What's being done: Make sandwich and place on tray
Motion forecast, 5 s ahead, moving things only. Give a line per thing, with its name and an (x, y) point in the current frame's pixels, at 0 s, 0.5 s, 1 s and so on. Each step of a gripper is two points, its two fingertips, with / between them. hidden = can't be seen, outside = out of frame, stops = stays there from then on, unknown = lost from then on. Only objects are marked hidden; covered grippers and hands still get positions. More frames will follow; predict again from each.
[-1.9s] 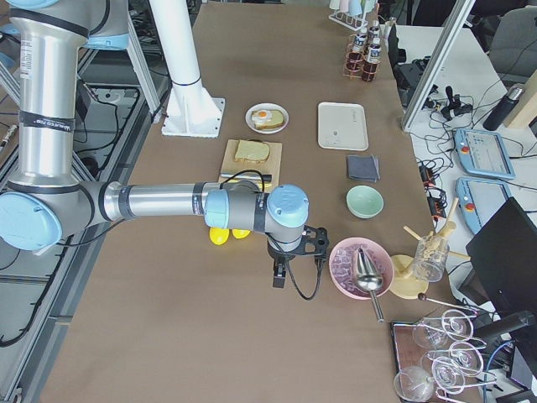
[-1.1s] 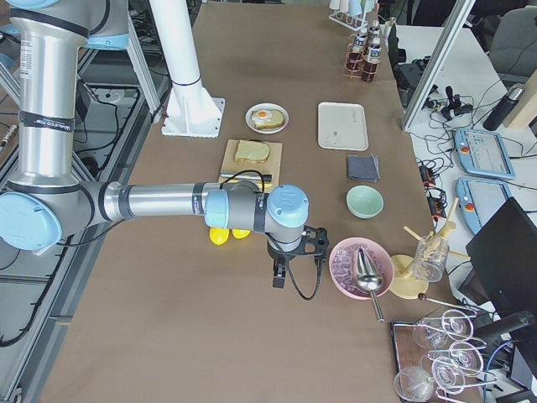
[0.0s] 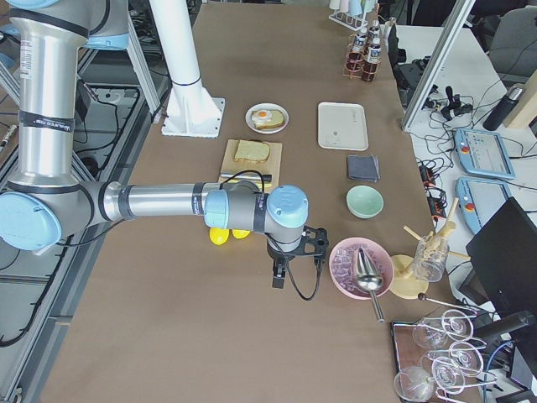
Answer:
robot's right gripper: (282, 251)/(278, 281) (282, 251)/(278, 281) (282, 251)/(278, 281) (282, 251)/(278, 281) (281, 252)/(277, 281) (281, 252)/(277, 281) (281, 251)/(277, 281) (281, 251)/(277, 281) (281, 251)/(277, 281) (287, 246)/(284, 276) (301, 226)/(303, 254)

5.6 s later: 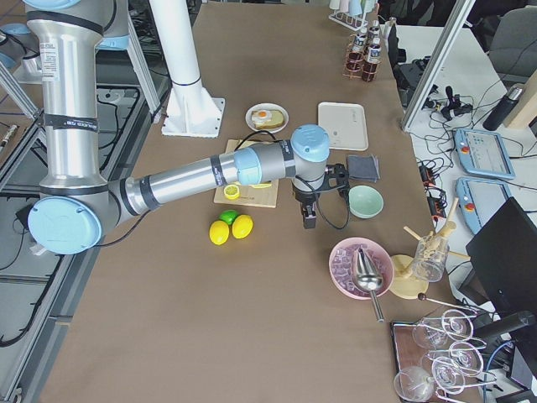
robot's left gripper: outside/(306, 2) (312, 1)/(307, 7) (315, 9)/(309, 14) (320, 15)/(312, 19) (320, 16)/(313, 20) (320, 19)/(312, 23) (320, 25)/(313, 29) stops
robot's right gripper: (302, 199)/(307, 225) (303, 178)/(307, 202) (306, 156)/(308, 179) (296, 139)/(295, 161) (287, 135)/(285, 155) (278, 133)/(276, 153) (268, 137)/(266, 156) (260, 141)/(258, 160) (257, 145)/(255, 164) (255, 146)/(252, 164) (253, 150)/(251, 163)

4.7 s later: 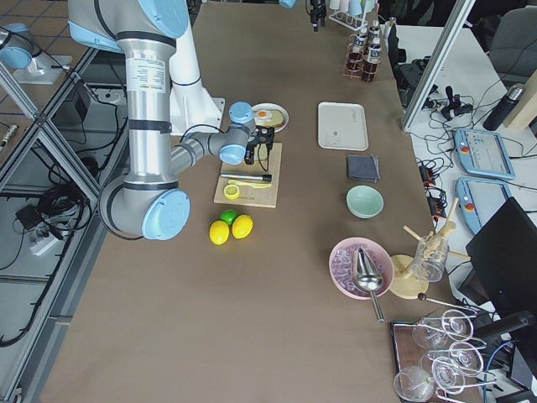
plain bread slice: (252, 151) (252, 151) (253, 147) (255, 143) hidden hidden hidden (264, 117) stops
robot's right gripper: (254, 146)/(251, 163) (253, 151)/(251, 163) (253, 155)/(252, 161) (254, 150)/(254, 152) (260, 137)/(260, 139) (267, 121)/(266, 122) stops

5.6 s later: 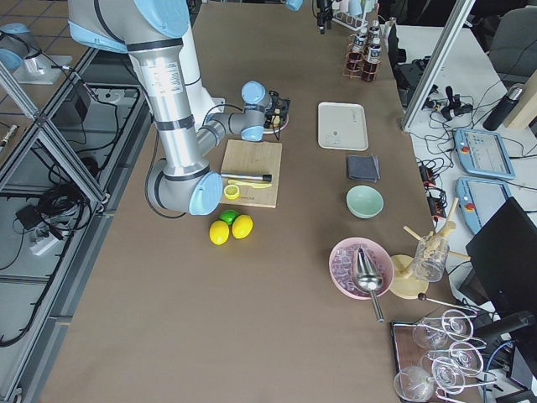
robot's left gripper: (327, 30)/(321, 34) (328, 38)/(324, 42) (314, 68)/(312, 71) (302, 76)/(299, 78) (290, 84)/(286, 87) (275, 94)/(270, 99) (272, 98)/(269, 101) (272, 99)/(270, 101) (268, 102)/(266, 103) stops
robot's right gripper: (275, 106)/(270, 123) (294, 107)/(288, 126) (325, 130)/(319, 151) (333, 168)/(328, 188) (305, 200)/(303, 221) (287, 222)/(288, 246) (283, 225)/(284, 249) (283, 228)/(284, 253) stops

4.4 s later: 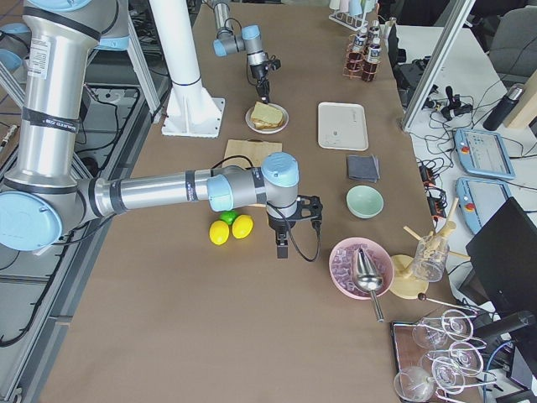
plain bread slice: (267, 114) (267, 114) (267, 114) (266, 114) (263, 113) (262, 112) (262, 112) (265, 111) (275, 109) (287, 107) (303, 107)
round white plate: (267, 118) (267, 118) (267, 118) (266, 118) (264, 118) (263, 117) (262, 117) (264, 116) (274, 115) (285, 113) (302, 113)
bread slice with fried egg: (268, 119) (268, 119) (268, 119) (267, 119) (264, 118) (263, 118) (262, 118) (265, 117) (274, 114) (285, 112) (302, 112)
robot's left gripper: (267, 102)/(265, 104) (269, 103)/(267, 105) (270, 104)/(268, 106) (268, 106)/(267, 108) (267, 107)/(267, 108) (268, 105)/(268, 105) (267, 104)/(267, 104) (265, 105)/(265, 105) (267, 104)/(267, 105) (279, 103)/(279, 103) (302, 103)/(302, 103)
robot's right gripper: (282, 230)/(283, 256) (283, 229)/(284, 255) (284, 228)/(285, 254) (284, 228)/(286, 254) (285, 228)/(286, 254) (285, 228)/(286, 254) (286, 229)/(287, 254) (286, 232)/(287, 259) (284, 237)/(285, 264) stops

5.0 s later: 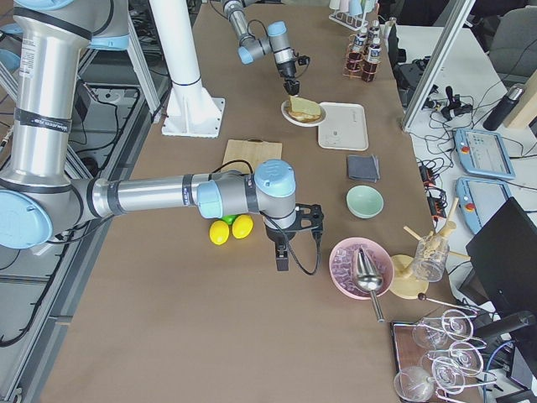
plain bread slice: (305, 107) (337, 107) (347, 111) (346, 115) (345, 119) stops
round white plate: (304, 113) (337, 113) (347, 116) (346, 120) (345, 124) stops
bread slice with fried egg: (304, 112) (336, 113) (346, 116) (345, 121) (345, 124) stops
robot's left gripper: (304, 103)/(305, 103) (327, 104)/(328, 104) (336, 106)/(336, 106) (332, 111)/(333, 112) (331, 112)/(332, 113) (330, 111)/(332, 112) (330, 103)/(339, 105) (331, 86)/(338, 89) (332, 68)/(335, 74) (339, 56)/(337, 63) (338, 37)/(335, 44)
robot's right gripper: (284, 239)/(284, 267) (283, 240)/(283, 268) (283, 241)/(283, 269) (284, 241)/(284, 269) (285, 241)/(285, 269) (285, 241)/(285, 269) (285, 242)/(285, 270) (286, 242)/(285, 270) (286, 241)/(285, 269) (288, 247)/(287, 275) (288, 249)/(286, 278)

